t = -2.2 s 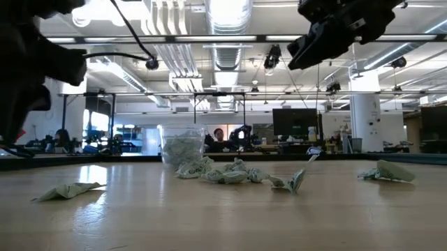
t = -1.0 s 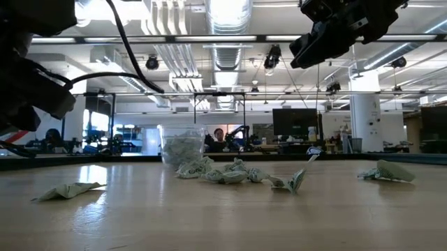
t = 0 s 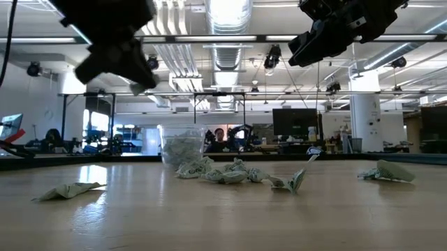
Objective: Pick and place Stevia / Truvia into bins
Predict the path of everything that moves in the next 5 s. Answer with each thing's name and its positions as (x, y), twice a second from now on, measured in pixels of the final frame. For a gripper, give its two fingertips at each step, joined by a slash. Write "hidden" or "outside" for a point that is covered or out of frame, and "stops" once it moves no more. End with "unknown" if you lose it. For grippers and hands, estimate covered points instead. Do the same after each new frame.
green sweetener packet: (138, 88) (157, 100) (172, 113) (173, 128) (175, 139) stops
green sweetener packet: (389, 172) (389, 172) (389, 172) (389, 172) (389, 172) (389, 172) (389, 172) (388, 172) (383, 173) (351, 154) (312, 127)
robot's left gripper: (155, 85)/(155, 85) (180, 103)/(180, 103) (183, 110)/(183, 110) (186, 107)/(185, 111) (180, 109)/(178, 113) (178, 109)/(176, 112) (175, 112)/(173, 115) (174, 112)/(172, 116) (174, 112)/(171, 116) (174, 112)/(172, 115) (166, 82)/(165, 85)
robot's right gripper: (295, 61)/(291, 63) (296, 63)/(292, 65) (296, 63)/(292, 65) (299, 68)/(295, 70) (350, 92)/(340, 96) (385, 106)/(366, 112) (389, 156)/(366, 158) (394, 167)/(372, 168) (385, 175)/(371, 174) (374, 172)/(374, 172) (288, 116)/(288, 116)

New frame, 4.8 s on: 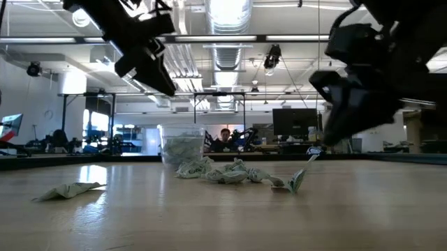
green sweetener packet: (331, 142) (283, 104) (235, 66) (195, 101) (191, 116) (190, 122) (190, 128) (190, 133) stops
robot's left gripper: (173, 91)/(172, 94) (147, 85)/(146, 89) (137, 77)/(136, 79) (137, 81)/(136, 83) (136, 81)/(135, 84) (137, 83)/(135, 86) (134, 107)/(127, 108) (124, 136)/(107, 134) (88, 170)/(61, 167) (93, 169)/(66, 169) (95, 168)/(67, 170)
robot's right gripper: (324, 143)/(324, 143) (248, 82)/(248, 82) (229, 61)/(229, 61) (188, 96)/(188, 96) (184, 113)/(184, 113) (189, 114)/(190, 114) (234, 87)/(229, 88) (283, 91)/(274, 92) (286, 81)/(278, 84) stops

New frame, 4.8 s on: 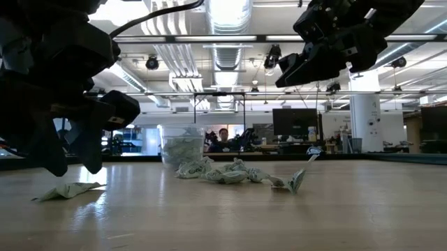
green sweetener packet: (68, 191) (68, 191) (69, 191) (71, 190) (69, 190) (121, 158) (159, 113) (178, 108) (177, 121) (174, 128) (174, 130)
robot's left gripper: (96, 170)/(70, 171) (92, 168)/(64, 170) (91, 185)/(62, 189) (88, 190)/(70, 192) (83, 188)/(83, 188) (124, 153)/(123, 153) (163, 98)/(163, 98) (169, 103)/(169, 103) (169, 121)/(169, 121) (166, 120)/(166, 123) (166, 97)/(168, 103)
robot's right gripper: (285, 83)/(278, 85) (285, 83)/(278, 85) (286, 84)/(279, 86) (286, 84)/(279, 86) (286, 84)/(279, 86) (286, 84)/(279, 86) (286, 84)/(279, 86) (286, 84)/(280, 86) (285, 85)/(280, 86) (286, 85)/(280, 86) (309, 101)/(304, 104)

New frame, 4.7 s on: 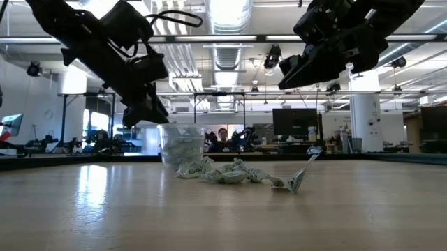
green sweetener packet: hidden hidden hidden hidden hidden hidden (403, 170) (374, 163) (318, 129) (256, 88) (219, 81)
robot's left gripper: (165, 115)/(166, 121) (166, 82)/(168, 87) (166, 72)/(166, 77) (166, 72)/(166, 78) (166, 73)/(166, 78) (166, 73)/(166, 78) (166, 73)/(166, 78) (166, 73)/(166, 78) (166, 73)/(166, 79) (157, 81)/(157, 88) (156, 80)/(156, 88)
robot's right gripper: (286, 85)/(281, 87) (337, 109)/(330, 113) (423, 110)/(411, 117) outside outside (432, 184)/(423, 184) (398, 179)/(392, 177) (374, 171)/(374, 171) (286, 111)/(286, 111) (243, 81)/(243, 81) (212, 81)/(212, 81)

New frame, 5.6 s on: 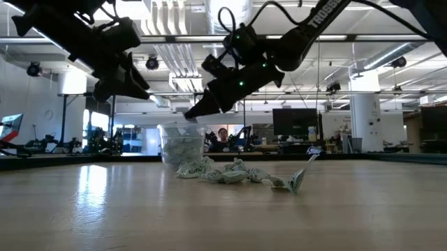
green sweetener packet: (189, 116) (189, 130) (189, 130) hidden (189, 130) stops
green sweetener packet: (196, 166) (196, 166) (196, 166) (196, 166) (196, 166) (197, 166) (198, 159) (199, 151) (194, 142) (185, 134) (181, 129)
robot's left gripper: (147, 86)/(147, 95) (147, 87)/(148, 95) (159, 99)/(152, 102) (194, 125)/(189, 130) (203, 149)/(199, 155) (190, 161)/(186, 166) (188, 164)/(184, 168) (188, 159)/(188, 159) (190, 112)/(190, 113) (174, 109)/(174, 110) (177, 130)/(177, 130)
robot's right gripper: (186, 114)/(186, 114) (185, 114)/(186, 114) (228, 93)/(224, 95) (273, 95)/(267, 97) (277, 82)/(272, 85) stops

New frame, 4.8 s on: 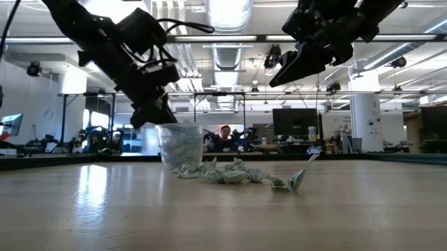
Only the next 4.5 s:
robot's left gripper: (176, 127)/(176, 127) (179, 125)/(179, 126) (180, 118)/(181, 124) (174, 91)/(173, 95) (152, 81)/(146, 83) (145, 96)/(136, 99) (145, 96)/(136, 99) (145, 97)/(135, 100) (142, 100)/(132, 104) (142, 101)/(132, 105)
robot's right gripper: (277, 83)/(271, 85) (277, 83)/(271, 85) (277, 83)/(271, 85) (279, 78)/(271, 82) (266, 121)/(253, 124) (245, 146)/(234, 148) (245, 164)/(234, 163) (235, 173)/(226, 172) (236, 172)/(235, 172) (241, 169)/(238, 170)

